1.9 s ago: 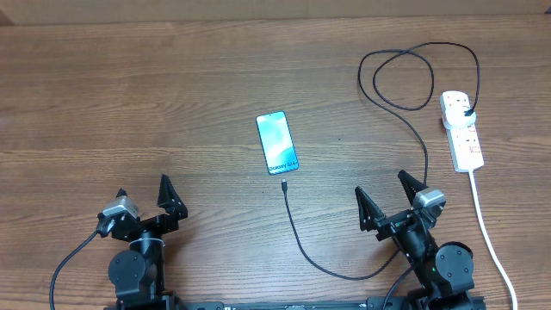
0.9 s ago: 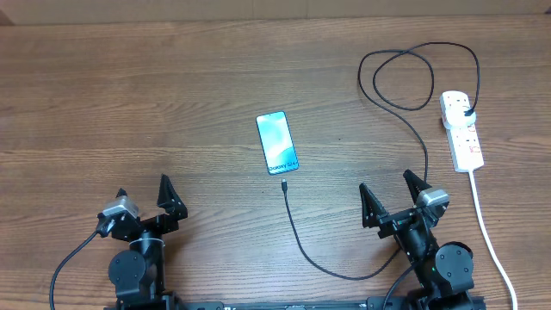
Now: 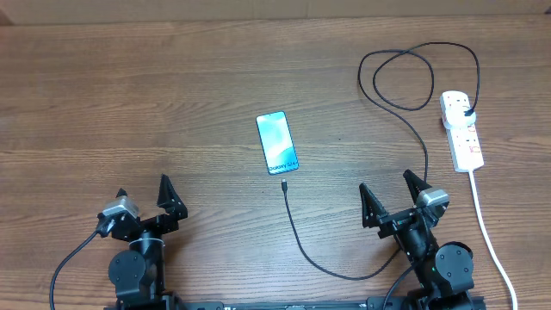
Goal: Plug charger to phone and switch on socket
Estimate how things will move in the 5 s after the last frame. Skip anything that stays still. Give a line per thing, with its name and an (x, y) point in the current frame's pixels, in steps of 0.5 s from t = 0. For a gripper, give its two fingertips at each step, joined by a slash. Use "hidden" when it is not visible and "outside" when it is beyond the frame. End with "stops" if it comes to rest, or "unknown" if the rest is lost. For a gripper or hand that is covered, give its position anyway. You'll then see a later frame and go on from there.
robot's left gripper: (123, 191)/(163, 177) (123, 191)/(163, 177) (123, 191)/(163, 177) (123, 191)/(163, 177) (126, 188)/(166, 176) (134, 180)/(181, 177) (174, 148)/(218, 148) (213, 145)/(254, 144) (217, 147)/(258, 144) (228, 143)/(268, 138) (246, 124)/(287, 118)

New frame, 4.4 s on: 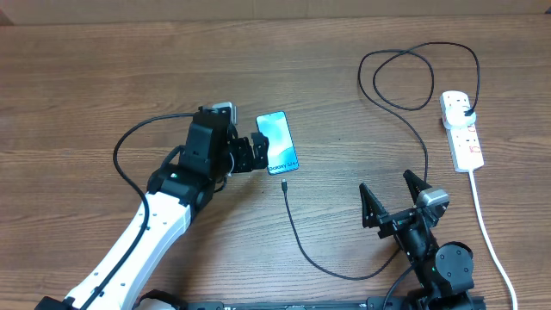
robot's left gripper: (226, 144)/(265, 140) (243, 125)/(284, 119) (259, 121)/(298, 117) (258, 139)/(294, 135) (258, 139)/(295, 134) (256, 142)/(291, 137) (260, 143)/(288, 138) (260, 144)/(287, 139) (259, 146)/(286, 140) (255, 149)/(281, 142) (256, 150)/(282, 143)
robot's right gripper: (364, 186)/(405, 173) (364, 186)/(405, 173) (364, 186)/(405, 173) (364, 186)/(405, 173) (364, 186)/(405, 173) (364, 186)/(405, 173) (364, 186)/(405, 173) (364, 186)/(405, 173) (364, 186)/(405, 173) (344, 207)/(364, 190) (339, 217)/(353, 199)

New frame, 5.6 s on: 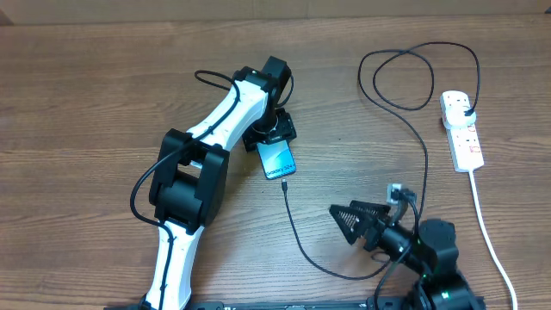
blue-screen smartphone: (274, 149) (284, 141) (296, 140) (307, 133) (310, 131) (315, 123) (328, 96) (297, 89) (281, 87) (276, 86) (269, 105)
robot's left gripper: (258, 148)/(284, 139) (269, 141)/(296, 131) (283, 140)/(308, 127) (295, 135)/(318, 117) (300, 135)/(322, 116) (271, 116)/(307, 97) (275, 104)/(300, 97) (284, 107)/(294, 99) (288, 84)/(289, 76) (285, 77)/(285, 76) (271, 110)/(271, 109)
robot's right gripper: (333, 207)/(352, 202) (311, 167)/(336, 167) (302, 153)/(326, 154) (310, 135)/(330, 142) (319, 134)/(325, 137) (319, 118)/(319, 118) (345, 100)/(345, 100) (323, 88)/(323, 88) (298, 96)/(298, 96) (295, 91)/(295, 92) (328, 110)/(353, 122)

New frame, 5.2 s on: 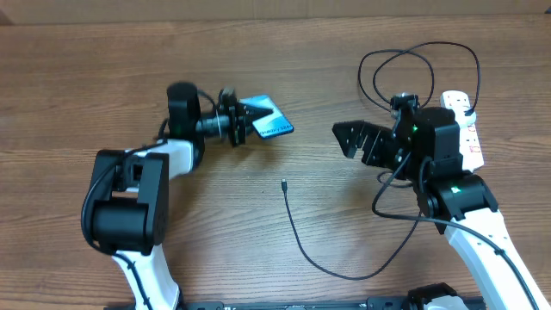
blue-screen smartphone: (266, 116) (281, 99) (286, 106) (290, 111) (289, 111) (265, 103) stops
robot's left gripper: (272, 112)/(272, 111) (294, 104)/(295, 103) (297, 109)/(297, 108) (297, 109)/(297, 108) (296, 109)/(296, 108) (272, 100)/(272, 99) stops
robot's right gripper: (337, 130)/(369, 137) (338, 156)/(375, 159) (340, 161)/(377, 165) (340, 161)/(377, 165) (336, 163)/(374, 166) (290, 199)/(327, 183) (276, 201)/(304, 188) (276, 202)/(302, 192) (280, 198)/(293, 193) (279, 195)/(288, 192) (289, 191)/(289, 191)

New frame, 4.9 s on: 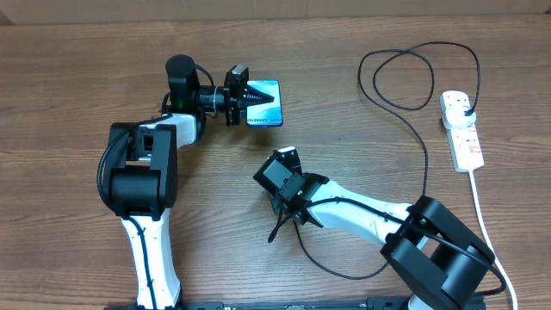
blue-screen smartphone: (264, 103) (264, 102) (271, 102) (277, 102) (280, 102) (271, 98) (270, 97) (270, 97) (270, 98) (270, 98) (282, 101)
black charger cable plug: hidden hidden hidden hidden (282, 186) hidden hidden hidden hidden hidden (298, 167)
robot's left gripper: (272, 101)/(272, 100) (272, 100)/(272, 100) (275, 100)/(275, 100) (292, 104)/(292, 103) (287, 98)/(287, 97) (278, 94)/(278, 93) (278, 94)/(278, 93) (278, 94)/(278, 93) (278, 94)/(278, 93) (278, 94)/(278, 93) (287, 100)/(287, 100)
robot's right gripper: (290, 190)/(290, 190) (296, 193)/(296, 193) (292, 187)/(292, 187) (310, 181)/(310, 181) (284, 201)/(313, 188) (271, 203)/(304, 183) (274, 196)/(295, 183) (277, 192)/(296, 181) (282, 190)/(288, 187) (294, 203)/(294, 203) (300, 167)/(300, 167)

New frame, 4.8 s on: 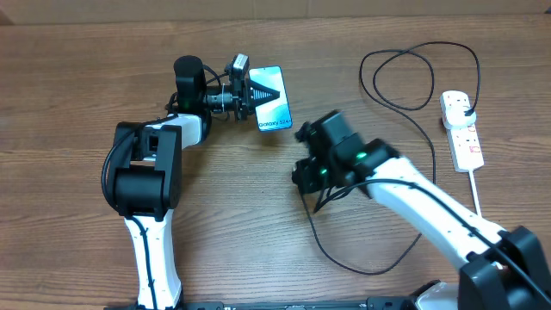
blue-screen smartphone: (270, 99) (300, 105) (299, 102) (306, 105) stops
black charger cable plug: (295, 171) (303, 163) (307, 155) (307, 148) (307, 146) (307, 145) stops
robot's left gripper: (278, 96)/(278, 95) (307, 103)/(307, 102) (308, 100)/(308, 99) (315, 104)/(315, 103) (315, 104)/(315, 103) (315, 104)/(315, 103) (315, 103)/(315, 102) stops
robot's right gripper: (298, 177)/(298, 177) (305, 168)/(305, 168) (308, 160)/(308, 160) (308, 154)/(308, 154) (309, 152)/(309, 152) (309, 151)/(309, 151) (309, 150)/(309, 150) stops

